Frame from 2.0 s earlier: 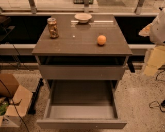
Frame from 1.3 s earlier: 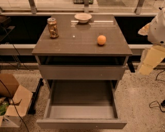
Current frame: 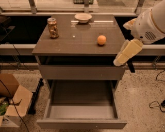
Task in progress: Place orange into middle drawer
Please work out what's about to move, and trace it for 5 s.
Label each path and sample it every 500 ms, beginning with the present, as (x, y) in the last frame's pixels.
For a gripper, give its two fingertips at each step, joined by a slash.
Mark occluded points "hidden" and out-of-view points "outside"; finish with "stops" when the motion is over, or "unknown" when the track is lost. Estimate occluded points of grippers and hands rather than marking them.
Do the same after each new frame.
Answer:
robot gripper: (116, 63)/(124, 26) (112, 60)/(119, 24) (108, 57)/(116, 23) (105, 54)/(113, 23) (101, 51)/(110, 23) (99, 51)/(110, 27) (98, 50)/(111, 30) (97, 48)/(110, 30) (95, 47)/(108, 32) (95, 45)/(103, 35) (94, 43)/(100, 35)

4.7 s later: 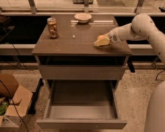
orange: (102, 40) (99, 38) (97, 37) (92, 50) (91, 64) (93, 79) (93, 83) (91, 84) (88, 89) (87, 95) (87, 98)
robot gripper: (95, 44)/(102, 36) (93, 42)/(99, 35) (91, 40)/(95, 34) (86, 54)/(89, 46) (85, 68)/(88, 60) (87, 82)/(90, 75) (86, 86)/(90, 79) (85, 87)/(88, 80) (83, 92)/(86, 85) (82, 98)/(85, 91) (83, 101)/(85, 94)

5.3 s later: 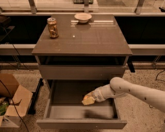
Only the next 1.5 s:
orange: (87, 100) (85, 100) (84, 101) (83, 103)
robot gripper: (83, 102)/(86, 96) (81, 102)/(84, 96) (80, 104)/(83, 98) (79, 106)/(82, 100)

